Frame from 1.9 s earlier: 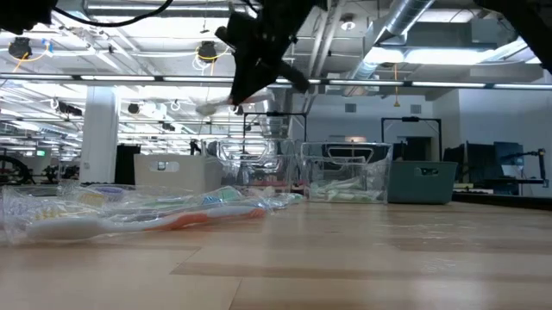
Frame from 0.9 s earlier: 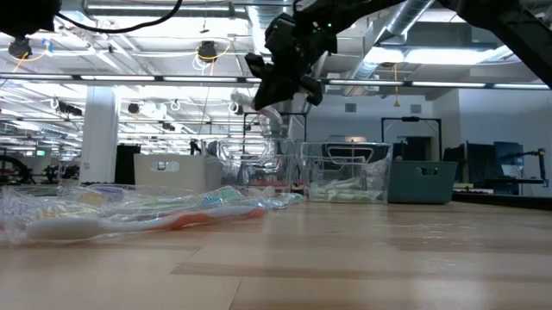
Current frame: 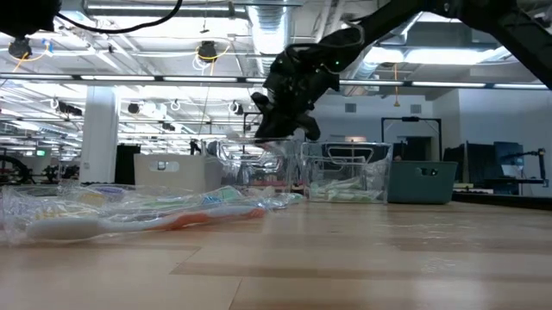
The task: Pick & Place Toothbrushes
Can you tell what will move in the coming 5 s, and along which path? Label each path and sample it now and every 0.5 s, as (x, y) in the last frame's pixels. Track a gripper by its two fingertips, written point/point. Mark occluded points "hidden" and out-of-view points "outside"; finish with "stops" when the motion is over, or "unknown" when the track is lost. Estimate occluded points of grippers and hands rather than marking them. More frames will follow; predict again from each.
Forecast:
wrapped pink toothbrush: (258, 142) (266, 154) (285, 175) (278, 179) (272, 183) (268, 186) stops
robot's left gripper: outside outside outside outside outside outside outside outside outside outside (203, 100)/(204, 93)
robot's right gripper: (254, 141)/(254, 141) (261, 152)/(261, 152) (282, 163)/(282, 163) (280, 163)/(275, 160) (273, 160)/(263, 154) (251, 115)/(248, 115) (255, 18)/(246, 31) outside outside outside outside

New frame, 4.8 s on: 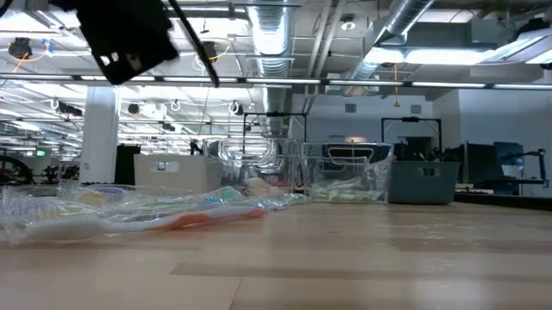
wrapped orange toothbrush: (145, 220) (146, 220) (146, 220) (157, 189) (196, 91) (244, 58) (263, 143) (264, 161) (265, 172) (267, 180) (267, 183)
robot's left gripper: (171, 55)/(165, 32) (199, 163)/(203, 158) (181, 217)/(187, 217) (186, 225)/(188, 225) (241, 41)/(241, 40) (268, 55)/(268, 55) (270, 145)/(271, 145) (268, 163)/(268, 163) (262, 167)/(269, 164) (262, 139)/(274, 131) (251, 43)/(257, 28)

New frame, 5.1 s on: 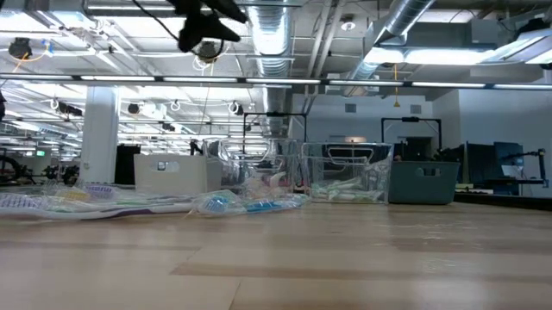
robot's left gripper: (239, 40)/(244, 24) (216, 32)/(214, 7) outside outside outside (257, 13)/outside (218, 96)/(218, 86) (176, 132)/(174, 125) (211, 73)/(212, 67) (212, 93)/(212, 86) (193, 163)/(191, 161)

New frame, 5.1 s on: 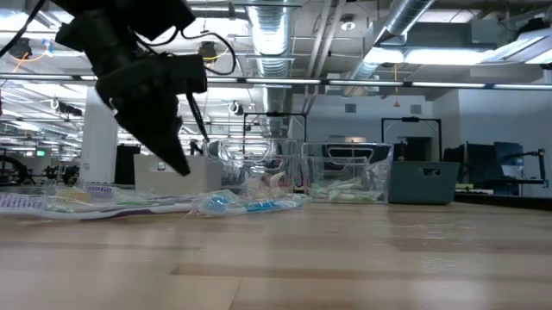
wrapped purple toothbrush: (157, 196) (157, 196) (157, 198) (158, 198) (170, 159) (178, 115) (181, 119) (177, 164) hidden hidden hidden
wrapped green toothbrush: (142, 202) (142, 202) (141, 202) (142, 201) (141, 179) (136, 197) (135, 202) stops
wrapped blue toothbrush: (251, 205) (251, 205) (251, 205) (269, 206) (273, 206) stops
robot's left gripper: (186, 173)/(184, 171) (176, 190)/(174, 190) (169, 209)/(168, 210) (166, 215)/(166, 215) (178, 174)/(178, 174) (193, 103)/(193, 103) (191, 117)/(192, 117) (183, 168)/(183, 168) (181, 174)/(182, 174) (181, 159)/(188, 158) (188, 96)/(191, 91)

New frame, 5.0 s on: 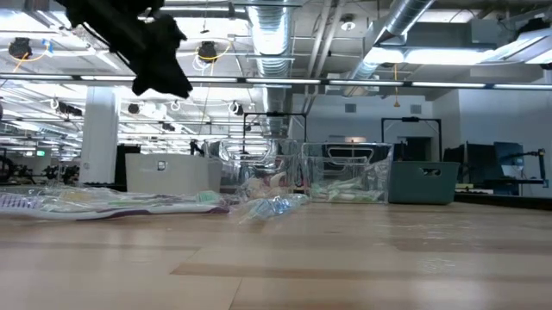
wrapped purple toothbrush: (166, 199) (166, 199) (166, 199) (166, 199) (173, 181) (190, 90) (177, 120) (173, 156) hidden hidden hidden
robot's left gripper: (188, 96)/(191, 91) (157, 125)/(157, 119) (168, 176)/(167, 176) (163, 203)/(161, 206) (167, 197)/(167, 197) (194, 93)/(194, 93) (181, 114)/(182, 113) (175, 158)/(176, 158) (172, 172)/(173, 172) (173, 158)/(180, 158) (126, 151)/(128, 151)

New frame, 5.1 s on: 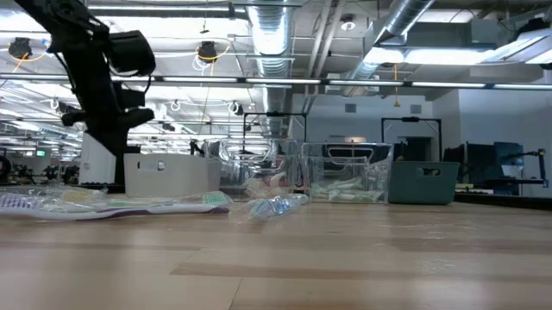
robot's left gripper: (123, 157)/(124, 157) (127, 170)/(127, 170) (126, 170)/(126, 170) (120, 176)/(120, 176) (106, 179)/(106, 179) (131, 156)/(131, 156) outside outside (158, 17)/(157, 15) (93, 152)/(98, 150) (63, 163)/(73, 161)

